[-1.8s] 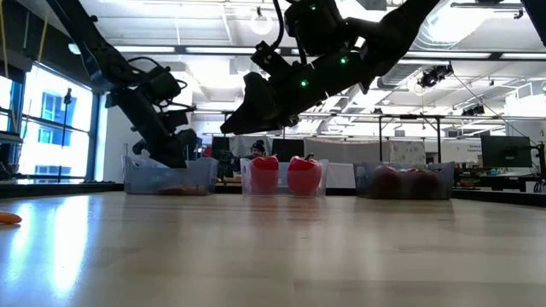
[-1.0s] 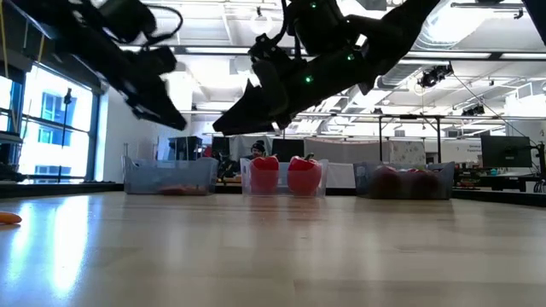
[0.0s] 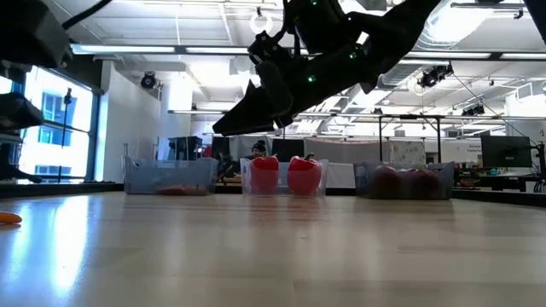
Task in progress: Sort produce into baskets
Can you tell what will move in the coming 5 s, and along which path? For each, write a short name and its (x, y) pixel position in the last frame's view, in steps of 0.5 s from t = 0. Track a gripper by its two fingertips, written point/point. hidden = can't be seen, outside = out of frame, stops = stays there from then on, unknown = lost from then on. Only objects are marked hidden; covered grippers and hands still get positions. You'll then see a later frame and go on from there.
orange carrot: (3, 217) (3, 217) (1, 216) (61, 191) (136, 161) (167, 163) (170, 187) stops
robot's left gripper: outside outside outside outside (137, 153)/(137, 153) (161, 153)/(161, 153) (162, 175)/(162, 175) (169, 163)/(173, 163) (199, 122)/(200, 122) (206, 91)/(206, 91) (192, 86)/(192, 86)
robot's right gripper: (216, 129)/(222, 132) (216, 129)/(222, 132) (216, 130)/(222, 132) (217, 131)/(223, 133) (218, 133)/(224, 134) (218, 132)/(224, 134) (217, 132)/(224, 134) (220, 135)/(226, 134) (243, 144)/(243, 144) (323, 124)/(323, 124) (380, 124)/(380, 124)

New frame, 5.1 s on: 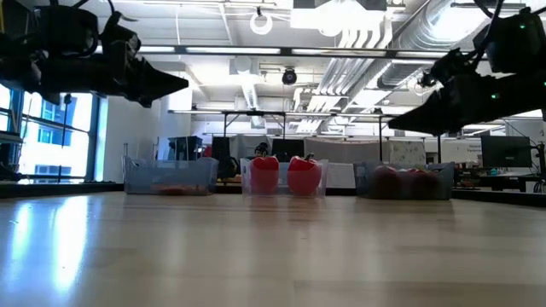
robot's left gripper: (190, 84)/(190, 84) (180, 79)/(180, 79) (165, 79)/(165, 79) (148, 82)/(148, 82) (147, 82)/(147, 82) (146, 80)/(146, 80) (149, 88)/(149, 88) stops
robot's right gripper: (387, 124)/(387, 124) (398, 119)/(398, 119) (405, 114)/(405, 114) (413, 105)/(413, 105) (414, 95)/(414, 95) (413, 105)/(413, 105) stops

